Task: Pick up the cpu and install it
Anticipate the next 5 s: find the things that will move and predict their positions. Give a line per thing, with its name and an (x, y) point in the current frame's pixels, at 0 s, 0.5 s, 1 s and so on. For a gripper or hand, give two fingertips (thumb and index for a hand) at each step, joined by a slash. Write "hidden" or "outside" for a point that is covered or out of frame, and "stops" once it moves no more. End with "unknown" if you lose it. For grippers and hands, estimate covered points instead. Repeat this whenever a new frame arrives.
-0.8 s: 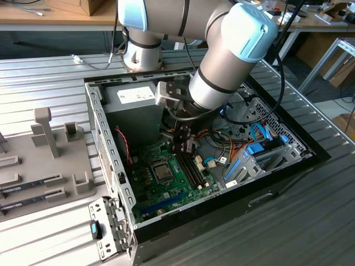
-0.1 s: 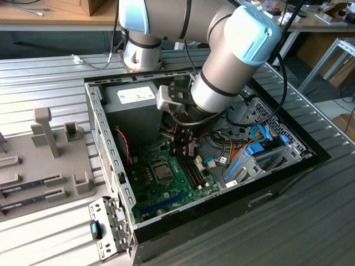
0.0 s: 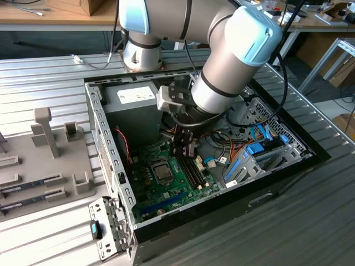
metal CPU socket lever: (170, 157) (171, 159) (171, 160) (171, 163) (171, 165) (171, 166) (171, 167) stops
human hand: outside outside outside outside outside outside outside outside outside (351, 234)/(354, 221) (351, 240)/(354, 229)
gripper: (173, 154)/(173, 155) (174, 157)/(174, 157) (175, 159)/(175, 159) (177, 167)/(177, 167) (178, 170)/(178, 171) (178, 173)/(178, 173) (179, 175)/(179, 175) (178, 176)/(178, 176) (178, 177)/(178, 177) (180, 178)/(180, 178) (182, 178)/(182, 178)

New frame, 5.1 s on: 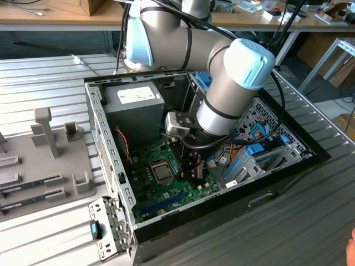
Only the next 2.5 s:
gripper: (182, 178)/(182, 178) (183, 177)/(183, 178) (185, 174)/(185, 174) (185, 168)/(185, 168) (186, 163)/(186, 163) (186, 163)/(186, 163)

